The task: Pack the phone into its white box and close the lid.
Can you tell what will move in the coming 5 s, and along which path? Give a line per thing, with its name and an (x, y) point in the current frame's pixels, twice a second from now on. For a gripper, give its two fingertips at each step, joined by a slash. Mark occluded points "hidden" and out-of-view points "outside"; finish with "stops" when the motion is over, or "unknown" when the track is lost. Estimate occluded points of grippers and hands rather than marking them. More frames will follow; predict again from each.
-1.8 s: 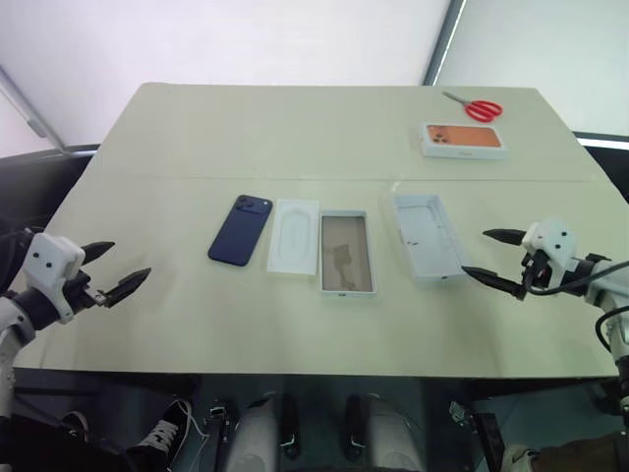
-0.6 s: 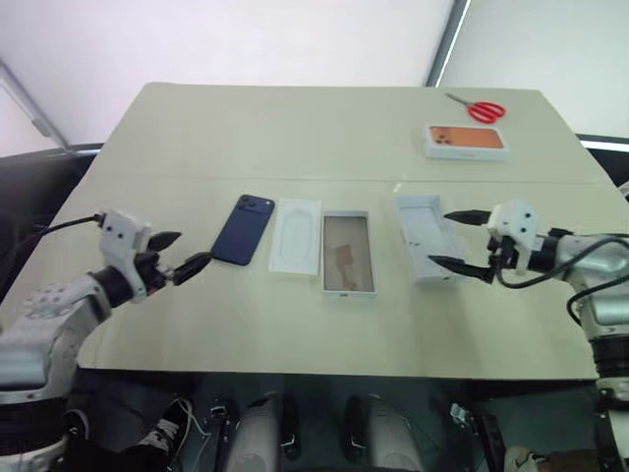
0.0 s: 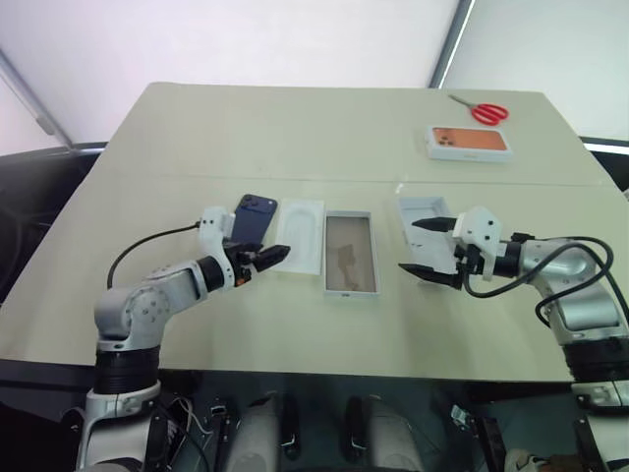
white insert tray: (296, 236) (301, 236) (303, 234) (305, 233) (300, 222) (300, 212) (300, 202) (315, 225) (323, 235) (324, 238) (322, 243)
white box base with brown interior: (349, 253) (353, 254) (359, 254) (365, 254) (360, 252) (344, 249) (327, 246) stops
left gripper: (263, 246)/(291, 248) (293, 248)/(303, 243) (290, 248)/(298, 244) (287, 249)/(292, 245) (280, 240)/(283, 237) (279, 232)/(282, 229) (278, 223)/(281, 220) (292, 243)/(296, 240) (299, 251)/(303, 248) (299, 252)/(303, 249) (285, 245)/(293, 239)
right gripper: (411, 223)/(398, 264) (410, 223)/(396, 263) (401, 229)/(387, 270) (391, 235)/(379, 278) (366, 246)/(357, 288) (345, 253)/(337, 292) (323, 261)/(317, 295) (385, 241)/(376, 273) (388, 233)/(378, 262) (389, 228)/(378, 257) (366, 208)/(352, 236)

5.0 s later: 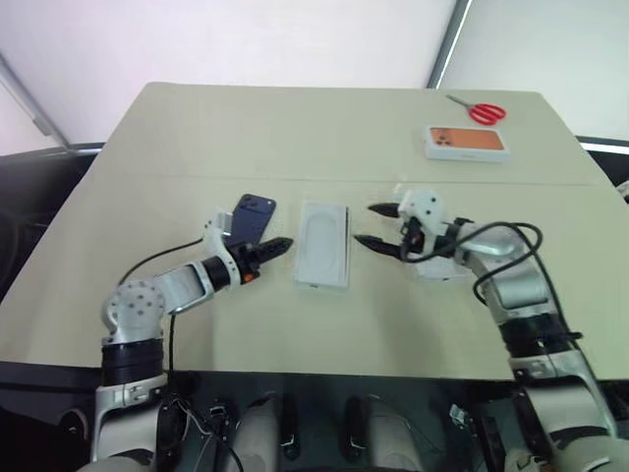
left gripper: (286, 246)/(294, 240) (269, 240)/(276, 234) (253, 234)/(258, 227) (252, 231)/(258, 224) (245, 231)/(250, 224) (225, 233)/(233, 225) (229, 239)/(239, 233) (238, 242)/(249, 237) (247, 245)/(258, 239) (257, 248)/(267, 242) (253, 247)/(263, 241)
right gripper: (368, 207)/(353, 236) (346, 217)/(340, 234) (324, 226)/(326, 231) (318, 239)/(320, 243) (312, 217)/(314, 221) (279, 227)/(281, 231) (268, 236)/(270, 240) (267, 240)/(269, 243) (267, 243)/(269, 247) (267, 246)/(269, 250) (281, 249)/(282, 261)

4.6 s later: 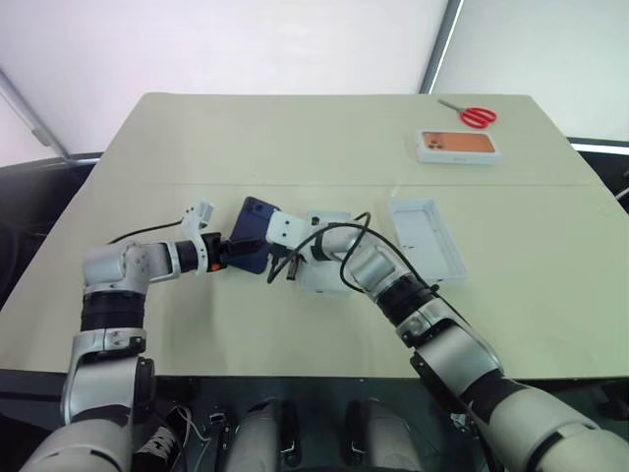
dark blue phone: (255, 235) (251, 232) (247, 229) (245, 225) (244, 211) (244, 197) (249, 186) (277, 213) (296, 234) (306, 238) (306, 239)
white insert tray: (325, 250) (325, 249) (324, 248) (323, 248) (315, 247) (307, 246) (301, 245) (308, 246) stops
white box base with brown interior: (325, 253) (325, 252) (324, 251) (323, 251) (315, 250) (307, 248) (301, 248) (308, 249) stops
left gripper: (257, 248)/(267, 242) (253, 247)/(262, 241) (249, 246)/(257, 240) (246, 245)/(253, 239) (245, 232)/(252, 225) (245, 218)/(252, 212) (252, 209)/(259, 202) (277, 237)/(284, 230) (296, 254)/(304, 248) (303, 258)/(313, 251) (303, 253)/(320, 240)
right gripper: (267, 246)/(269, 250) (285, 250)/(285, 264) (302, 255)/(300, 278) (320, 264)/(318, 294) (311, 267)/(308, 291) (301, 270)/(298, 287) (294, 271)/(290, 288) (316, 256)/(310, 289) (364, 227)/(352, 256) (364, 220)/(351, 248) (359, 219)/(347, 246)

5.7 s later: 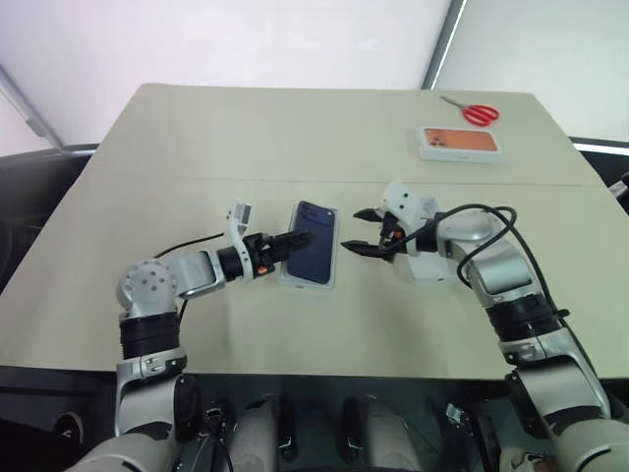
dark blue phone: (312, 242) (310, 245) (327, 243) (349, 241) (375, 240) stops
white insert tray: (310, 246) (310, 246) (327, 244) (349, 242) (376, 240) stops
white box base with brown interior: (310, 248) (310, 248) (327, 246) (349, 244) (376, 243) stops
white box lid with blue phone picture: (428, 238) (428, 238) (433, 239) (440, 240) (450, 242) (452, 237) (455, 231) (465, 226) (470, 225) (469, 225) (462, 222)
left gripper: (301, 244)/(313, 236) (283, 232)/(292, 226) (296, 233)/(303, 229) (318, 239)/(324, 234) (345, 244)/(351, 240) (343, 242)/(351, 237) (336, 237)/(346, 230) (299, 206)/(318, 213) (278, 191)/(301, 215) (278, 201)/(296, 235) (280, 211)/(296, 251)
right gripper: (352, 215)/(340, 243) (351, 215)/(339, 244) (363, 223)/(355, 244) (379, 231)/(375, 243) (402, 238)/(402, 243) (404, 231)/(405, 237) (407, 219)/(409, 226) (426, 203)/(411, 221) (446, 197)/(419, 230) (447, 205)/(424, 243) (439, 220)/(425, 249)

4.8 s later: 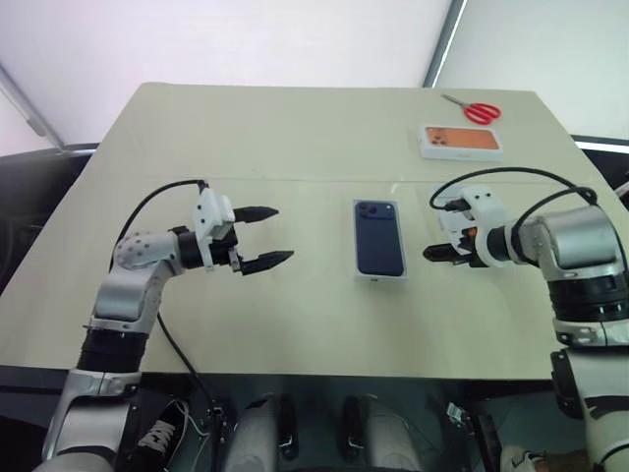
white box lid with blue phone picture: (469, 224) (450, 218) (404, 204) (347, 209) (338, 216) (353, 225) (368, 235) (372, 238) (374, 236) (375, 234) (380, 236)
left gripper: (279, 211)/(295, 252) (281, 209)/(298, 249) (284, 208)/(299, 239) (288, 208)/(300, 225) (307, 216)/(312, 217) (331, 221)/(336, 221) (356, 226)/(360, 225) (358, 227)/(363, 225) (351, 229)/(356, 228) (344, 231)/(348, 230) (346, 231)/(351, 231)
right gripper: (441, 215)/(423, 254) (433, 229)/(430, 239) (392, 221)/(388, 225) (342, 230)/(338, 229) (350, 223)/(340, 223) (398, 207)/(377, 212) (447, 190)/(413, 200) (445, 197)/(419, 208) (427, 210)/(412, 218) (410, 223)/(404, 228) (408, 227)/(407, 231)

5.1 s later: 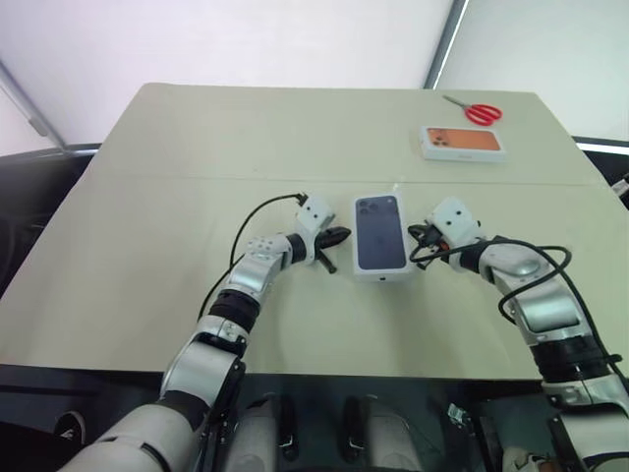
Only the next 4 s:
left gripper: (347, 231)/(352, 231) (349, 227)/(354, 227) (354, 221)/(359, 221) (352, 226)/(357, 226) (353, 227)/(358, 227) (339, 187)/(344, 187) (368, 229)/(372, 229) (308, 231)/(320, 245) (235, 221)/(257, 253)
right gripper: (409, 227)/(408, 231) (413, 228)/(412, 232) (415, 224)/(414, 228) (414, 225)/(413, 229) (413, 227)/(412, 231) (419, 184)/(418, 188) (397, 236)/(395, 240) (412, 235)/(403, 254) (428, 223)/(411, 260)

